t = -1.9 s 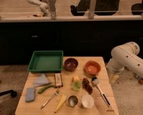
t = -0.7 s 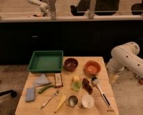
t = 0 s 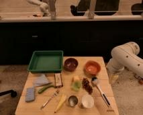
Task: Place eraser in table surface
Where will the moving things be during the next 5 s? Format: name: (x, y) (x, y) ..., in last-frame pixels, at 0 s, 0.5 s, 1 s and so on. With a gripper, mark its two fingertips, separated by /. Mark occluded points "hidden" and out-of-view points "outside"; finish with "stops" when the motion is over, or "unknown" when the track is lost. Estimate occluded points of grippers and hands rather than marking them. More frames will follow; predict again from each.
robot's right gripper: (111, 83)/(106, 67) (111, 83)/(106, 67) (110, 84)/(106, 67) (102, 85)/(99, 68) (93, 84)/(94, 68) (87, 84)/(92, 69) (85, 84)/(89, 69) (82, 82)/(88, 68) (67, 78)/(78, 67) (60, 76)/(73, 69) (57, 77)/(71, 70)

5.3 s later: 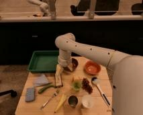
rectangular whiteboard eraser: (59, 80) (59, 80) (59, 80) (59, 80) (59, 80) (59, 80) (59, 80) (58, 81) (57, 81) (57, 79) (58, 75)
robot's right gripper: (57, 77)/(71, 70) (52, 80)/(68, 75) (46, 83)/(62, 79) (42, 83)/(57, 78) (45, 81)/(59, 77) (51, 80)/(64, 77) (52, 82)/(65, 80) (51, 84)/(61, 82) (56, 83)/(57, 82) (56, 81)/(57, 80) (57, 76)/(58, 76)

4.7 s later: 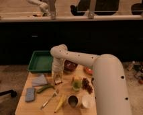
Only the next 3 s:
rectangular whiteboard eraser: (57, 77) (58, 74) (58, 70) (61, 69) (63, 69) (62, 72) (60, 75)
robot's right gripper: (56, 79)/(57, 79) (57, 74)/(58, 74) (58, 71)/(59, 70) (60, 69)/(61, 69) (64, 69)/(65, 69) (61, 72)/(62, 71) (59, 76)/(60, 76)

